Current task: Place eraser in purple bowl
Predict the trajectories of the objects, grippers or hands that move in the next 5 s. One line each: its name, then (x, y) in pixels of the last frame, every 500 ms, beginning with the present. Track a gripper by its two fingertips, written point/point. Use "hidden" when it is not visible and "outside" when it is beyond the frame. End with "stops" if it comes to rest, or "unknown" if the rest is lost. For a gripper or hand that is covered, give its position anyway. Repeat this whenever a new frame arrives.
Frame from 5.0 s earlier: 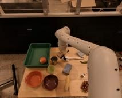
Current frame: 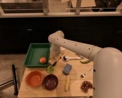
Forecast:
rectangular whiteboard eraser: (53, 61) (53, 63) (52, 64) (52, 66) (52, 67) (51, 68) (51, 70) (51, 71) (51, 73) (50, 74) (50, 75)
robot's right gripper: (54, 60)/(53, 59) (53, 61)/(52, 60) (52, 63)/(51, 62) (51, 65)/(50, 64) (50, 66)/(49, 65) (50, 67)/(49, 67) (50, 69)/(48, 68) (50, 70)/(48, 69) (50, 71)/(48, 71) (50, 72)/(48, 72) (50, 73)/(49, 73)

